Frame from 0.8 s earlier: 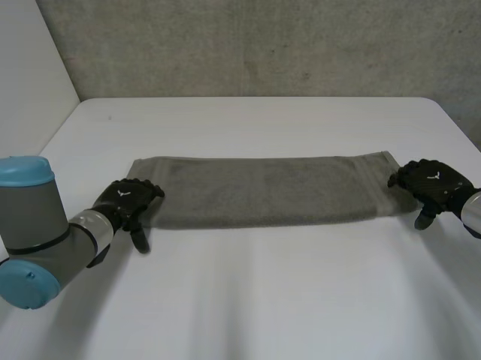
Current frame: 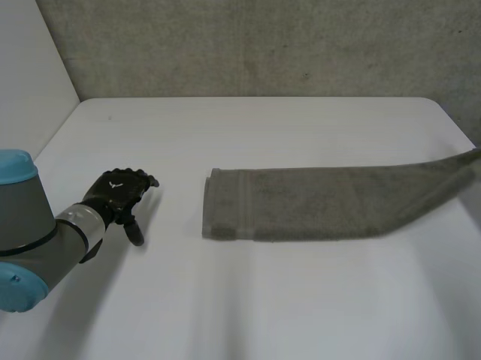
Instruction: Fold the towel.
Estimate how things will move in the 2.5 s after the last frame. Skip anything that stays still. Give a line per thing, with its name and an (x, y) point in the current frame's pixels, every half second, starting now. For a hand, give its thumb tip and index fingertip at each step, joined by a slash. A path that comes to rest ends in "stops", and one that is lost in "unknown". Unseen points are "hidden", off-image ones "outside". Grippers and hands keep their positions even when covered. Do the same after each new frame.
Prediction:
grey towel: (327, 201) (309, 202) (291, 202) (273, 203) (257, 206) (242, 208)
left hand: (140, 243)/(157, 185) (164, 247)/(184, 187) (188, 251)/(211, 189) (203, 251)/(227, 189) (204, 246)/(224, 186) (205, 240)/(221, 183)
right hand: outside outside outside (350, 228)/(334, 206) (318, 229)/(298, 192) (286, 229)/(262, 178)

